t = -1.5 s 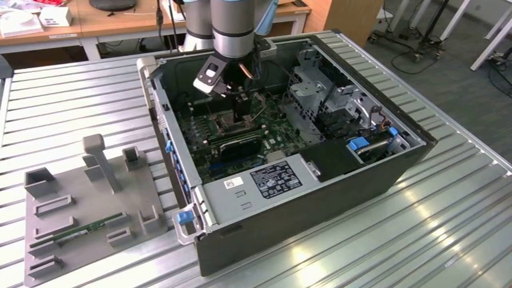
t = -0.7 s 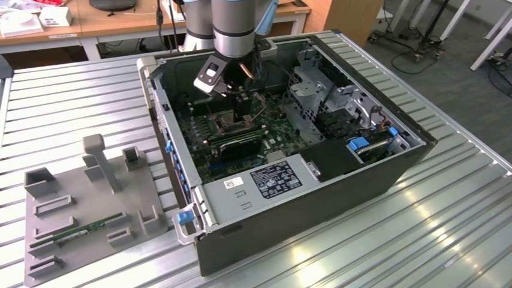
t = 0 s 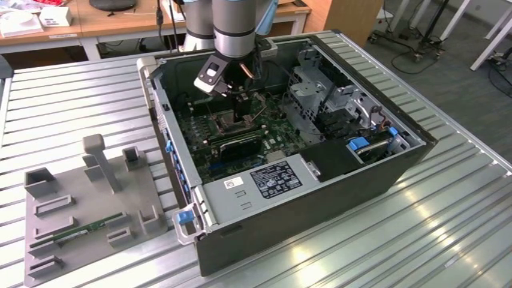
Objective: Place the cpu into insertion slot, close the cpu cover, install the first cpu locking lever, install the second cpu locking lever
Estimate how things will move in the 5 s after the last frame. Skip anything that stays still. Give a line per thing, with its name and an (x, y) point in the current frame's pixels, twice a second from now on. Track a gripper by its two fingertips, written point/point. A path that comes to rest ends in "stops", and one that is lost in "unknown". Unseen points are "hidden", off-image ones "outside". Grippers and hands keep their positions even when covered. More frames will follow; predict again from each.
gripper: (239, 122)/(230, 107) (238, 122)/(231, 108) (237, 120)/(232, 111) (235, 117)/(233, 113) (234, 115)/(234, 115) (234, 116)/(234, 115) (234, 116)/(234, 116) stops

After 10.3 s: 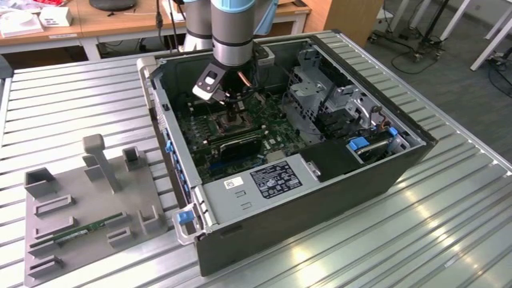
gripper: (232, 121)/(232, 121) (232, 120)/(232, 120) (232, 117)/(232, 117) (232, 114)/(232, 114) (232, 111)/(232, 110) stops

